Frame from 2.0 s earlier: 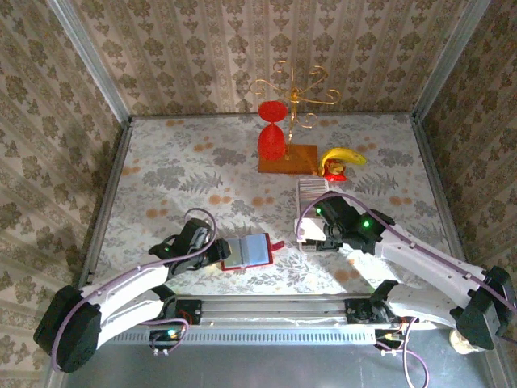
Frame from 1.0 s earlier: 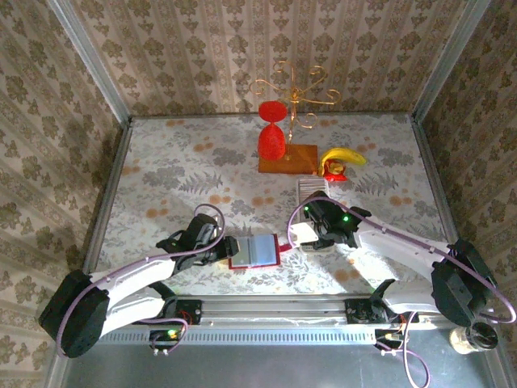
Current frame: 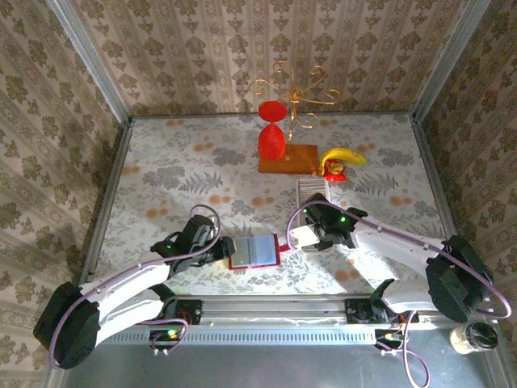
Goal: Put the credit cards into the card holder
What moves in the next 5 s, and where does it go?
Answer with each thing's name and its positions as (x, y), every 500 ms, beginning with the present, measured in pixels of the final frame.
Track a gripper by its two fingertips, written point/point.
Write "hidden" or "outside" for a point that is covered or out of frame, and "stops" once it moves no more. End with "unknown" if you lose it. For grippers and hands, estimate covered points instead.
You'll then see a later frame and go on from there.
black credit card: hidden hidden hidden hidden (280, 229) (259, 248) stops
robot's right gripper: (317, 236)/(313, 224) (317, 235)/(315, 230) (318, 235)/(318, 233) (317, 236)/(317, 236) (276, 234)/(276, 234) (260, 246)/(260, 246) stops

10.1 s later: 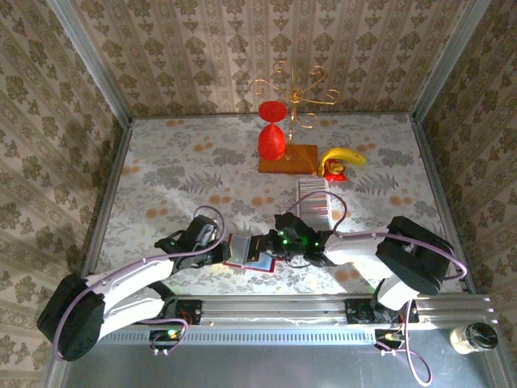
black credit card: (255, 248) (253, 249) (251, 250) (250, 251) (250, 250) (251, 249) (251, 248) (250, 249) (248, 249) (245, 249) (242, 248)
robot's right gripper: (259, 247)/(259, 247) (257, 247)/(257, 247) (255, 249)/(255, 249) (254, 252)/(254, 252) (254, 250)/(254, 250) (252, 248)/(252, 248) (250, 247)/(257, 250) (253, 250)/(259, 251) (248, 249)/(257, 250) (253, 253)/(258, 253) (248, 251)/(252, 251)

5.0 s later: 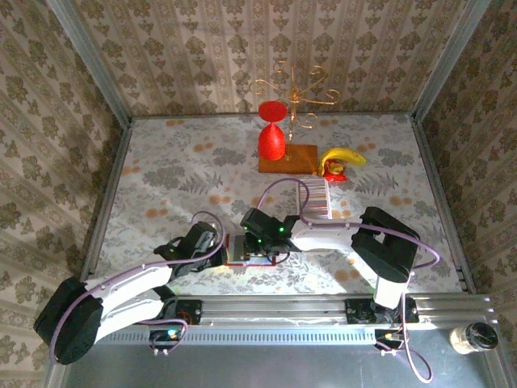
robot's left gripper: (223, 254)/(225, 253) (224, 254)/(226, 254) (223, 254)/(227, 254) (223, 254)/(227, 254) (223, 254)/(227, 254) (224, 255)/(227, 254) (223, 255)/(227, 255) (212, 260)/(219, 258) (199, 258)/(208, 255) (184, 248)/(194, 244) (202, 245)/(216, 241)
robot's right gripper: (248, 251)/(252, 251) (244, 251)/(249, 251) (254, 251)/(264, 251) (257, 255)/(270, 255) (244, 251)/(256, 252) (239, 249)/(250, 251) (235, 248)/(245, 251) (234, 247)/(243, 250) (225, 242)/(234, 245) (215, 230)/(224, 234) (269, 208)/(283, 195)

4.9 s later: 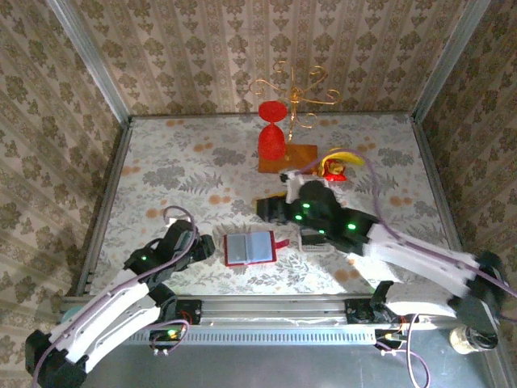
black credit card with gold print: (313, 238) hidden hidden hidden hidden hidden hidden hidden hidden (263, 242) (259, 243)
robot's left gripper: (196, 245)/(210, 242) (212, 245)/(225, 242) (212, 250)/(225, 247) (211, 252)/(223, 249) (211, 255)/(222, 252) (211, 255)/(222, 252) (212, 254)/(222, 252) (212, 255)/(222, 252) (211, 253)/(221, 251) (213, 255)/(223, 252) (216, 253)/(225, 250)
robot's right gripper: (255, 204)/(267, 200) (313, 240)/(314, 216) (315, 238)/(310, 219) (314, 239)/(308, 220) (315, 237)/(311, 224) (315, 234)/(313, 228) (315, 232)/(314, 229) (318, 239)/(318, 239) (310, 226)/(310, 226) (273, 232)/(273, 232) (257, 243)/(257, 243)

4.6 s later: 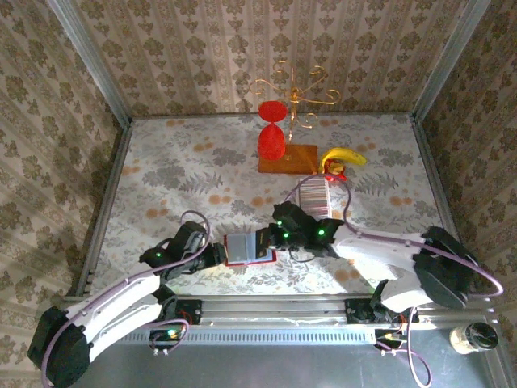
black credit card with gold print: (263, 242) (258, 243) (254, 243) stops
robot's left gripper: (215, 255)/(224, 252) (216, 252)/(226, 249) (219, 251)/(229, 248) (221, 251)/(229, 248) stops
robot's right gripper: (265, 239)/(265, 239) (256, 241)/(256, 241) (255, 240)/(255, 240) (256, 241)/(256, 241) (255, 241)/(255, 241) (253, 241)/(253, 241) (257, 243)/(257, 243) (258, 240)/(258, 240) (256, 239)/(256, 239) stops

